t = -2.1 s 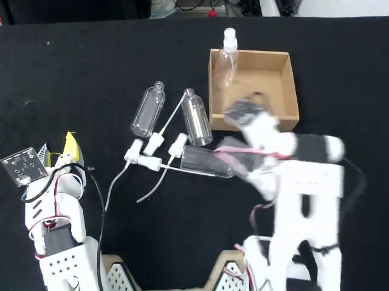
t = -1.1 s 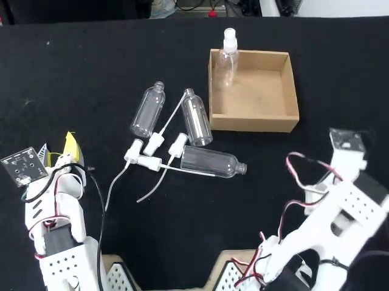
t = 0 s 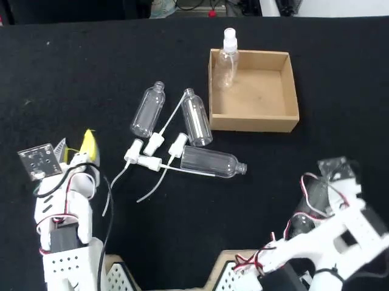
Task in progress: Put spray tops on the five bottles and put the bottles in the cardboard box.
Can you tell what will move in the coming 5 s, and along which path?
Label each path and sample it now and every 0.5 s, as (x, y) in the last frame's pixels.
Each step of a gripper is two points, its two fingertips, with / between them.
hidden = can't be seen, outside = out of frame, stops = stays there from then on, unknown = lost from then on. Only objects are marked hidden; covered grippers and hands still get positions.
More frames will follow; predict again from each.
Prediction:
clear plastic bottle: (310, 210) hidden (315, 221) (310, 209) (297, 188) (287, 176) (284, 175) (283, 176) (282, 179) stops
right gripper: (321, 221)/(344, 224) (326, 218)/(354, 207) (332, 233)/(364, 218) (321, 227)/(353, 214) (302, 205)/(331, 189) (299, 191)/(319, 158) (307, 185)/(313, 123) (298, 188)/(296, 137) (293, 191)/(288, 135) (292, 196)/(295, 155) (294, 200)/(308, 174)

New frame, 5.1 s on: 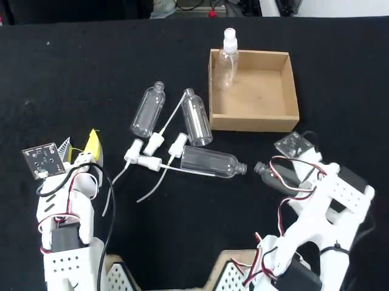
clear plastic bottle: (284, 181) (292, 165) (295, 162) (295, 165) (294, 168) (298, 177) (329, 193) (353, 201) hidden hidden hidden
right gripper: (295, 201)/(311, 177) (305, 187)/(319, 163) (295, 177)/(309, 156) (294, 179)/(306, 158) (293, 182)/(306, 160) (297, 191)/(310, 170) (326, 206)/(343, 189) (348, 205)/(367, 192) (345, 196)/(367, 187) (337, 196)/(360, 190) (327, 189)/(351, 185)

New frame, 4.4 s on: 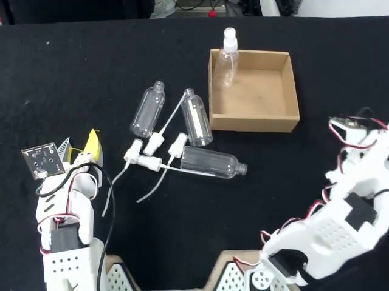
right gripper: (339, 197)/(362, 191) (329, 190)/(353, 186) (319, 183)/(344, 180) (313, 177)/(339, 175) (313, 172)/(339, 171) (311, 172)/(336, 172) (308, 177)/(333, 177) (314, 186)/(339, 189) (335, 189)/(358, 196) (332, 187)/(355, 194) (327, 187)/(350, 195)

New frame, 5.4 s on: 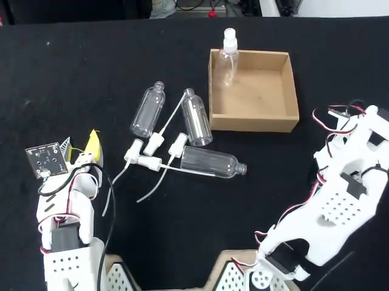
right gripper: (323, 190)/(346, 198) (325, 190)/(348, 197) (323, 183)/(346, 191) (318, 179)/(342, 186) (317, 176)/(340, 183) (318, 173)/(342, 180) (315, 177)/(338, 184) (315, 178)/(337, 185) (318, 177)/(340, 185) (333, 176)/(353, 186) (334, 178)/(354, 189)

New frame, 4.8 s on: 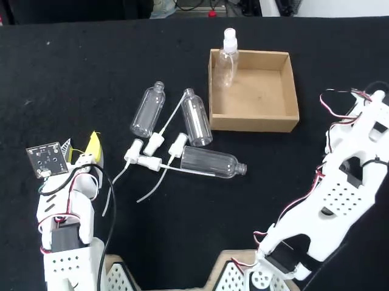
clear plastic bottle: hidden hidden hidden hidden hidden hidden (309, 149) (237, 129) (193, 143) (182, 147) (178, 148)
left gripper: (70, 138)/(95, 131) (70, 138)/(95, 131) (70, 138)/(95, 131) (70, 138)/(95, 131) (70, 138)/(95, 131) (70, 138)/(95, 131) (70, 138)/(95, 131) (70, 138)/(95, 131) (70, 138)/(95, 131) (76, 138)/(100, 133) (81, 141)/(107, 139)
right gripper: (334, 178)/(354, 189) (334, 178)/(354, 189) (332, 179)/(353, 189) (329, 181)/(350, 192) (329, 181)/(350, 192) (325, 154)/(348, 163) (298, 124)/(326, 129) (219, 124)/(253, 116) (177, 144)/(205, 130) (166, 150)/(194, 135) (162, 152)/(190, 135)

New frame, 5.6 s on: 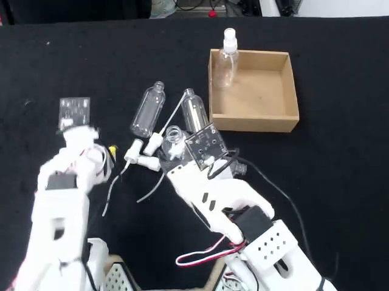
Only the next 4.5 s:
white spray top with tube: (125, 165) (125, 165) (125, 165) (118, 164) (106, 160) (108, 160) (100, 158) (82, 142) (102, 103) (114, 79)
left gripper: (89, 147)/(115, 148) (97, 149)/(122, 152) (117, 147)/(142, 154) (111, 148)/(137, 156) (100, 149)/(124, 157) (109, 146)/(130, 156) (106, 148)/(117, 155) (86, 130)/(98, 135) (97, 86)/(117, 88) (103, 59)/(128, 60)

